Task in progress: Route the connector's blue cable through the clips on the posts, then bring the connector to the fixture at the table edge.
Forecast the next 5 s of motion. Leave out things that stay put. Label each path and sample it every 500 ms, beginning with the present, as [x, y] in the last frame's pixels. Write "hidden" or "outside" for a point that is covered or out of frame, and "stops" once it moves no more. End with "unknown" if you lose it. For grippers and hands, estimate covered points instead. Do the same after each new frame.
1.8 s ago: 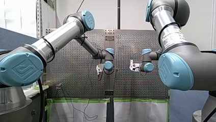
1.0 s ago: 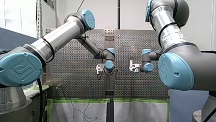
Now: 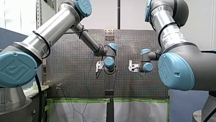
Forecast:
robot's left gripper: [112, 69] [109, 70] [114, 71] [115, 70] [116, 70] [117, 67] [119, 62] [115, 60] [110, 56] [109, 51] [108, 55]
robot's right gripper: [134, 69] [134, 69] [134, 69] [134, 69] [134, 69] [134, 69] [133, 70] [133, 70] [134, 70] [134, 70] [139, 66]

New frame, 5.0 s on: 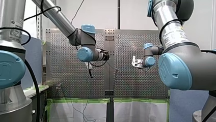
blue cable with connector: [86, 89] [89, 85] [89, 84] [89, 84] [89, 81] [89, 80] stops
robot's left gripper: [108, 55] [103, 61] [101, 63] [101, 64] [100, 64] [101, 62] stops
robot's right gripper: [139, 66] [150, 56] [151, 48] [154, 41] [159, 38] [160, 41] [159, 45] [160, 54] [162, 54] [163, 52] [161, 51]

